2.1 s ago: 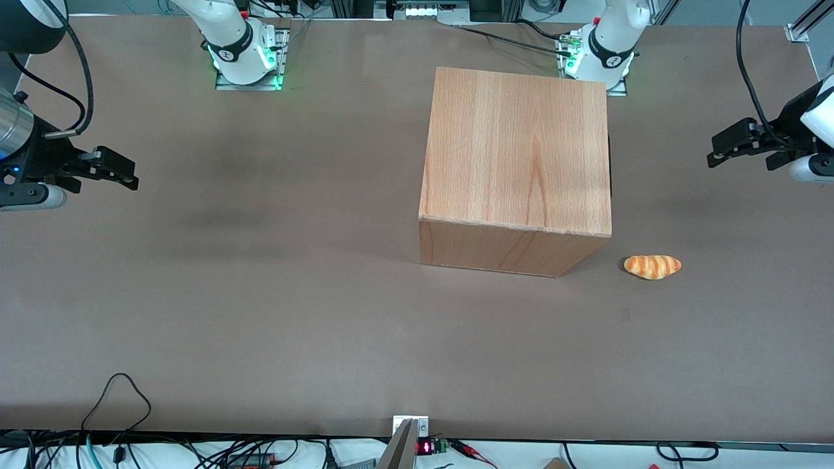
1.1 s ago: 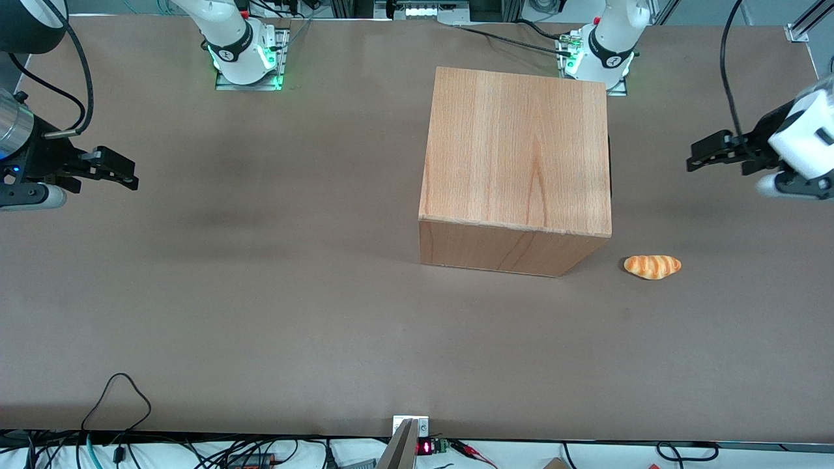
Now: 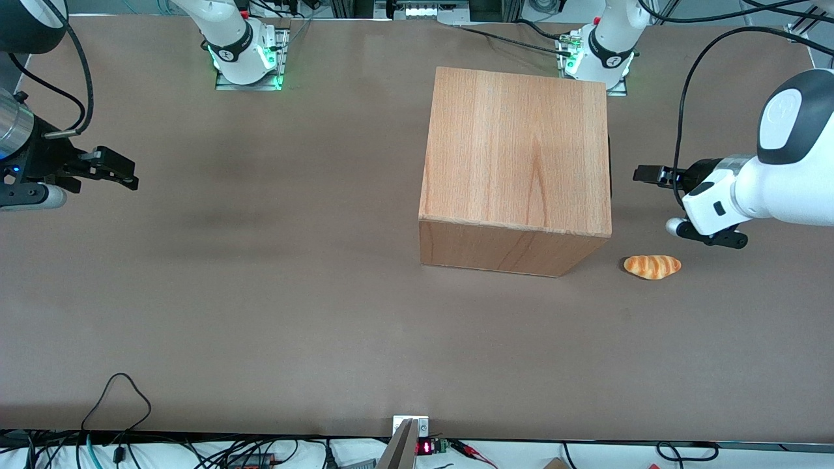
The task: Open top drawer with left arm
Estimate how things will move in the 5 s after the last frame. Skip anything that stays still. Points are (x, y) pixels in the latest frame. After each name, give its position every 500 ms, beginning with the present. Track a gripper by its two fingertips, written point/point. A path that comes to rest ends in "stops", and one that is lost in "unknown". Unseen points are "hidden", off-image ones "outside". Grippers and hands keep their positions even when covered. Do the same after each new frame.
wooden top drawer: (530, 172) (530, 172) (530, 172) (530, 172) (530, 172) (534, 172) (543, 173) (558, 174) (587, 176) (604, 177) (611, 177)
gripper: (636, 175)/(676, 184) (628, 181)/(665, 190) (621, 184)/(657, 193) (612, 182)/(646, 190) (603, 180)/(636, 189) (601, 182)/(634, 191) (604, 185)/(636, 194) (633, 192)/(665, 199) (662, 195)/(694, 200) (679, 196)/(709, 205) (683, 196)/(714, 205)

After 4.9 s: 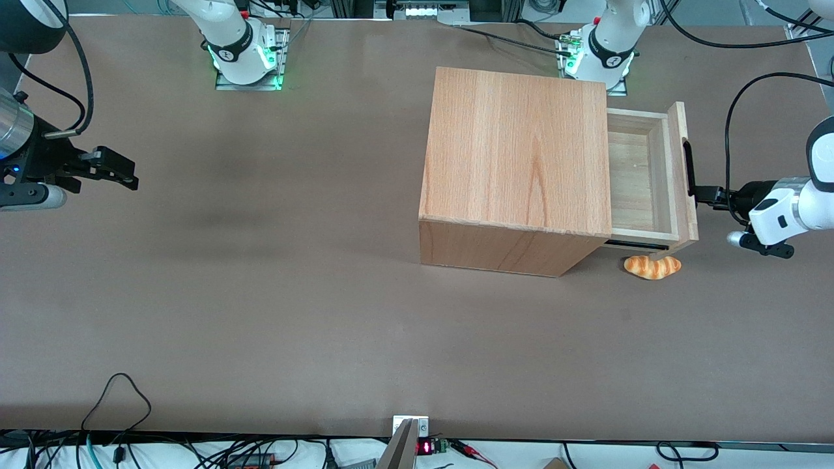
wooden top drawer: (610, 177) (615, 178) (624, 179) (637, 179) (650, 180) stops
gripper: (682, 196)/(714, 205) (686, 197)/(717, 206) (695, 199)/(726, 208) (713, 204)/(744, 213) (724, 205)/(755, 214) (724, 203)/(755, 212) (740, 199)/(772, 209) (772, 186)/(806, 198) (759, 161)/(799, 173) (719, 147)/(766, 156) (704, 141)/(755, 146)

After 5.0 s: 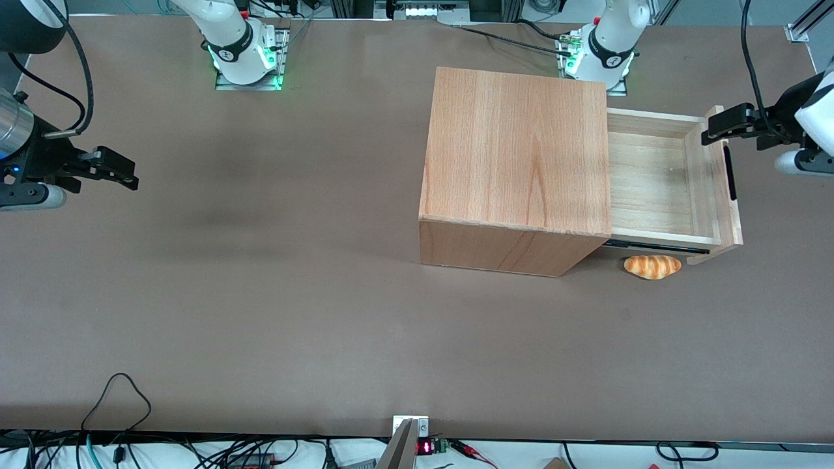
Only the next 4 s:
gripper: (704, 140)/(755, 145) (707, 149)/(757, 152) (704, 146)/(755, 148) (709, 150)/(760, 152) (711, 156)/(762, 158) (711, 160)/(763, 163) (703, 151)/(755, 154) stops

